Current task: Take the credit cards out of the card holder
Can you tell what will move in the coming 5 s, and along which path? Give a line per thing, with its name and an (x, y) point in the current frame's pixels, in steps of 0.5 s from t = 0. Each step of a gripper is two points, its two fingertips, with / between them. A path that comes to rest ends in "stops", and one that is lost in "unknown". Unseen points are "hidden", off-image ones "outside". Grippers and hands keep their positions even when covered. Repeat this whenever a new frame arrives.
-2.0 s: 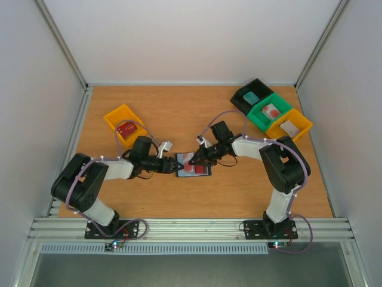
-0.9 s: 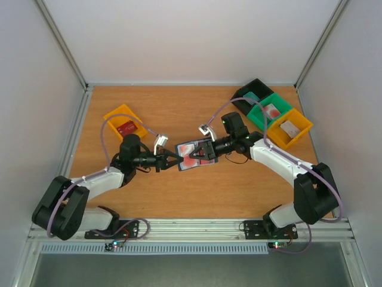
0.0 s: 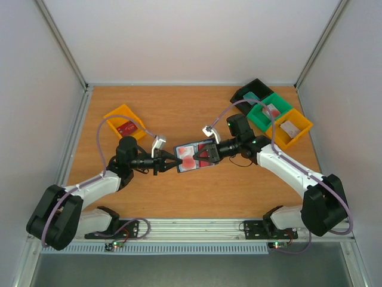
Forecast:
blue card holder: (195, 155) (193, 157) (194, 157) (197, 159) (195, 157) (194, 154) (193, 154) (186, 164) (183, 169) stops
white card with red circles: (186, 157) (185, 158) (185, 159) (189, 160) (191, 158) (190, 155) (203, 152) (210, 148) (206, 151) (188, 170) (182, 176)
red VIP card: (205, 155) (203, 155) (204, 156) (206, 158) (206, 157) (205, 154) hidden (190, 166) (190, 166) (190, 166) hidden
robot's left gripper: (182, 161)/(182, 161) (181, 162)/(181, 162) (181, 162)/(181, 163) (182, 163)/(182, 163) (182, 161)/(182, 162) (181, 159)/(182, 159) (181, 158)/(181, 158) (171, 169)/(172, 169) (160, 157)/(169, 161) (171, 167)/(168, 184) (172, 174)/(172, 178)
robot's right gripper: (194, 157)/(194, 157) (190, 158)/(190, 157) (191, 159)/(191, 159) (196, 159)/(196, 159) (197, 157)/(197, 157) (194, 155)/(194, 155) (208, 153)/(208, 153) (216, 148)/(216, 148) (211, 151)/(211, 151) (188, 171)/(188, 171) (182, 174)/(182, 174)

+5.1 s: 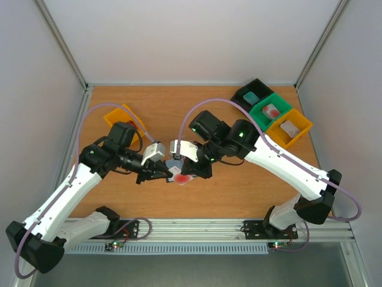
white card with red circles: (181, 176) (166, 139) (138, 113) (137, 110) (135, 108) (167, 108) (223, 111) (272, 112) hidden hidden hidden
robot's left gripper: (172, 175)/(172, 175) (161, 142)/(161, 142) (134, 118)/(134, 118) (130, 113)/(130, 113) (130, 113)/(130, 113) (130, 116)/(130, 111) (119, 143)/(131, 133) (116, 153)/(132, 145) stops
robot's right gripper: (182, 174)/(182, 174) (182, 157)/(182, 130) (146, 131)/(144, 122) (138, 115)/(137, 113) (135, 111)/(134, 110) (137, 111)/(137, 111) (235, 75)/(235, 75) (275, 106)/(275, 106) (274, 104)/(274, 104) (272, 109)/(272, 109) (271, 109)/(271, 108)

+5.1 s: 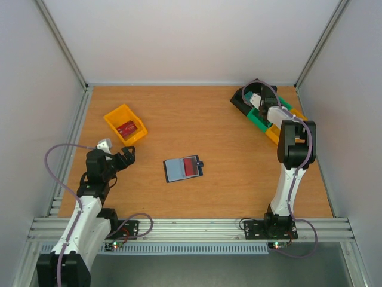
blue card holder: (183, 169) (183, 169) (183, 169) (183, 169) (184, 168) (188, 168) (190, 169) (191, 172) (191, 176) (190, 176) (189, 169)
red VIP card: (190, 166) (190, 166) (190, 166) (190, 166) (191, 166) (194, 167) (197, 171) (198, 175) (197, 179) (195, 181) (195, 175)
robot's left gripper: (117, 155)/(133, 147) (118, 155)/(135, 148) (141, 163)/(154, 157) (153, 170)/(165, 163) (163, 167)/(174, 162) (170, 165)/(174, 163) (176, 162)/(176, 162) (177, 163)/(177, 163) (178, 163)/(178, 163) (178, 163)/(178, 163) (170, 148)/(176, 158)
robot's right gripper: (270, 111)/(271, 106) (268, 112)/(272, 98) (233, 89)/(245, 80) (190, 159)/(196, 156) (191, 169)/(198, 165) (192, 168)/(198, 166) (197, 167)/(205, 165) (202, 164)/(210, 163) (194, 167)/(196, 167) (191, 169)/(192, 168) (191, 157)/(191, 157)

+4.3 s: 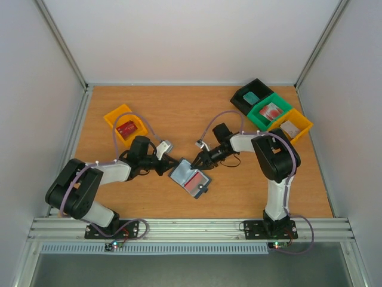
blue card holder: (190, 178) (189, 171) (189, 164) (188, 158) (188, 150) (187, 147) (187, 143) (189, 138) (188, 143) stops
red VIP card: (195, 183) (195, 177) (196, 171) (196, 165) (195, 155) (195, 150) (195, 146) (198, 141) (194, 145) (193, 148) (191, 147)
robot's left gripper: (178, 163)/(178, 163) (174, 157)/(179, 162) (166, 145)/(166, 167) (178, 154)/(178, 163) (177, 146)/(177, 147) (177, 141)/(177, 142) (158, 132)/(169, 137) (178, 140)/(180, 145) (184, 144)/(187, 149) stops
robot's right gripper: (191, 169)/(192, 168) (191, 165)/(191, 165) (192, 148)/(192, 148) (187, 155)/(187, 155) (202, 146)/(205, 132) (201, 146)/(202, 144) (203, 145)/(203, 145) (201, 139)/(201, 139) (199, 145)/(199, 145) stops

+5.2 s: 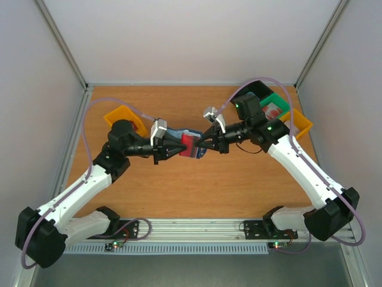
blue card holder: (186, 142) (186, 143) (184, 142) (184, 143) (185, 143) (186, 150) (188, 158) stops
red VIP card: (189, 146) (188, 148) (186, 146) (187, 147) (185, 147) (182, 151) (179, 156) (180, 157) (131, 133) (126, 129) (126, 129)
robot's left gripper: (186, 145)/(187, 148) (185, 146)/(185, 146) (183, 144)/(183, 145) (180, 150)/(181, 152) (178, 151)/(178, 151) (174, 145)/(174, 145) (168, 152)/(168, 152) (173, 155)/(173, 155) (140, 108)/(140, 108) (115, 118)/(115, 118) (120, 117)/(120, 117)
robot's right gripper: (195, 144)/(195, 144) (193, 151)/(192, 142) (194, 151)/(194, 150) (195, 151)/(195, 151) (198, 150)/(198, 150) (202, 145)/(202, 145) (200, 158)/(200, 158) (196, 167)/(196, 167) stops

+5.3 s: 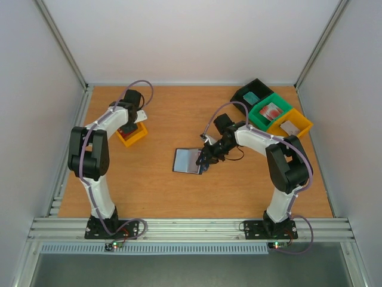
blue card holder: (188, 161) (189, 159) (188, 154) (184, 154) (183, 152) (183, 150) (186, 151) (183, 149) (183, 148) (199, 143) (207, 140)
robot's left gripper: (123, 125)/(123, 125) (125, 121)/(133, 134) (149, 134)/(160, 145) (169, 143)/(171, 154) (176, 157)/(176, 158) (176, 154)/(176, 155) (178, 155)/(178, 156) (177, 145)/(180, 161) (176, 141)/(181, 151) (158, 132)/(167, 139) (176, 142)/(181, 149)
robot's right gripper: (197, 164)/(197, 164) (197, 164)/(197, 164) (199, 152)/(199, 152) (196, 161)/(196, 161) (196, 160)/(196, 155) (202, 155)/(202, 151) (193, 155)/(193, 151) (186, 150)/(186, 150) (186, 149)/(186, 149) (199, 144)/(199, 144) (212, 141)/(212, 141)

